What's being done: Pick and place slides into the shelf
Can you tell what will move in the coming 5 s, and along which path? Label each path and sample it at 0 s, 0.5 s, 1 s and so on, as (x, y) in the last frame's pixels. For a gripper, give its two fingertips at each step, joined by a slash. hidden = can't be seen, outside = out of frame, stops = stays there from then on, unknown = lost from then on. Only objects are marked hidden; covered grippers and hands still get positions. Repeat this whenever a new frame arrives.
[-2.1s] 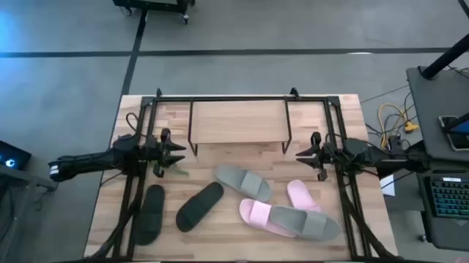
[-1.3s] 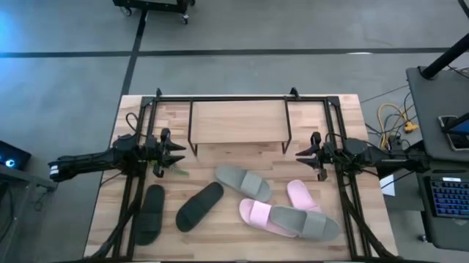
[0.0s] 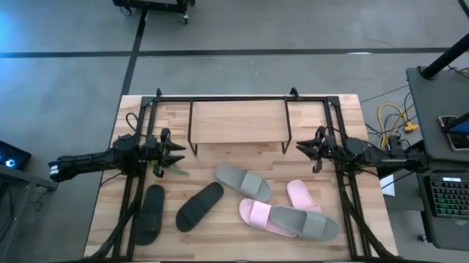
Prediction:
robot's right gripper: (296, 146)/(296, 144) (296, 146)/(296, 144) (299, 141)/(298, 140) (318, 150)/(316, 148) (312, 151)/(309, 150) (311, 144)/(309, 142) (314, 148)/(312, 146) (311, 155)/(308, 152) (288, 166)/(288, 165) (274, 170)/(274, 169) (290, 208)/(290, 207)

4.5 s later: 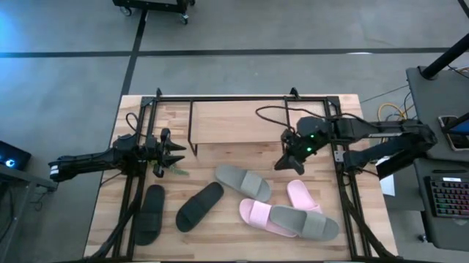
grey slide sandal: (304, 223) (304, 223) (304, 223) (304, 223) (304, 223) (304, 223) (304, 223) (305, 223) (306, 226) (298, 221) (276, 205)
robot's right gripper: (274, 170)/(274, 169) (290, 208)/(290, 207) (302, 228)/(302, 226) (299, 220)/(296, 213) (307, 222)/(302, 214) (310, 231)/(305, 223) (306, 232)/(301, 224) (317, 231)/(312, 222) (320, 234)/(316, 228) (317, 233)/(317, 233) (284, 224)/(284, 224)

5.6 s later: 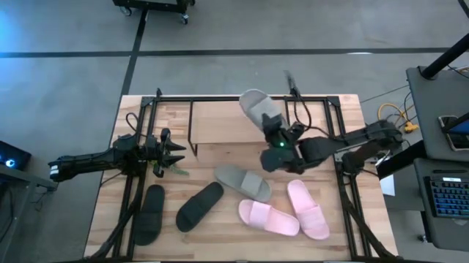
grey slide sandal: (265, 119) (260, 102) (260, 109) (260, 114) (262, 121) stops
robot's left gripper: (187, 150)/(185, 157) (187, 150)/(185, 157) (187, 150)/(185, 157) (187, 150)/(185, 157) (187, 150)/(185, 157) (187, 150)/(185, 157) (187, 150)/(185, 157) (187, 150)/(185, 157) (187, 150)/(185, 157) (185, 146)/(183, 152) (173, 137)/(168, 140)
robot's right gripper: (263, 115)/(263, 116) (259, 98)/(259, 101) (258, 98)/(259, 103) (256, 99)/(258, 107) (248, 108)/(255, 117) (234, 136)/(245, 133) (238, 174)/(245, 166) (237, 174)/(245, 167) (233, 185)/(239, 178) (251, 219)/(257, 213) (275, 218)/(284, 213)

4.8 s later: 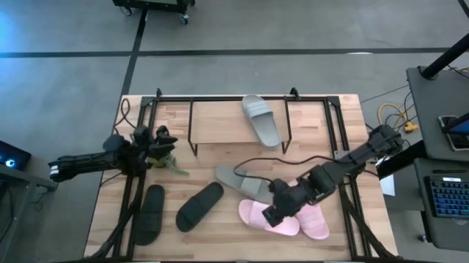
grey slide sandal: (243, 183) (243, 183) (243, 183) (243, 183) (243, 183) (243, 183) (243, 183) (243, 183) (240, 176) (235, 150) (219, 128)
robot's left gripper: (179, 140)/(176, 145) (173, 137)/(168, 141) (186, 157)/(182, 157) (210, 172)/(210, 172) (229, 179)/(232, 180) (239, 182)/(244, 184) (247, 181)/(252, 184) (249, 184)/(249, 184) (244, 178)/(244, 178) (233, 138)/(233, 138) (211, 114)/(211, 113)
robot's right gripper: (269, 220)/(278, 214) (273, 216)/(283, 212) (285, 232)/(295, 226) (306, 236)/(316, 230) (313, 242)/(322, 235) (317, 242)/(326, 235) (317, 240)/(325, 233) (317, 239)/(325, 231) (318, 239)/(326, 231) (309, 223)/(316, 215) (300, 194)/(305, 190)

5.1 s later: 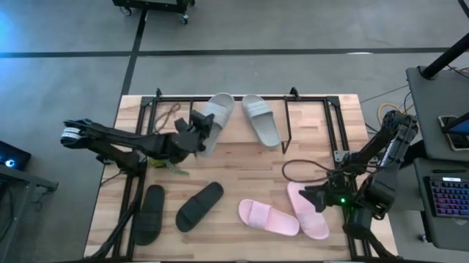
robot's left gripper: (212, 115)/(212, 113) (216, 111)/(216, 109) (217, 112)/(217, 106) (220, 116)/(221, 110) (221, 115)/(221, 110) (219, 119)/(221, 113) (219, 125)/(222, 118) (219, 128)/(222, 122) (217, 125)/(222, 125) (209, 160)/(214, 165) (204, 172)/(205, 174)

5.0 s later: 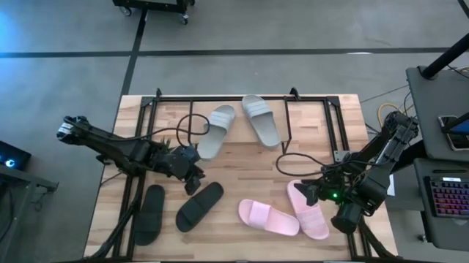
grey slide sandal: (216, 133) (216, 133) (216, 133) (221, 133) (225, 133) (230, 134) (230, 134) (230, 133) (230, 130) (231, 127) (231, 124)
robot's left gripper: (204, 172)/(205, 174) (201, 151)/(201, 151) (202, 131)/(203, 131) (202, 128)/(202, 128) (213, 131)/(213, 131) (208, 128)/(208, 128) (212, 145)/(212, 145) (222, 173)/(222, 173) (230, 171)/(230, 172) (239, 152)/(239, 153) (245, 151)/(245, 152)
robot's right gripper: (294, 184)/(301, 181) (294, 183)/(300, 179) (290, 175)/(297, 173) (290, 175)/(297, 173) (290, 175)/(297, 173) (289, 178)/(296, 175) (284, 161)/(290, 160) (284, 155)/(284, 154) stops

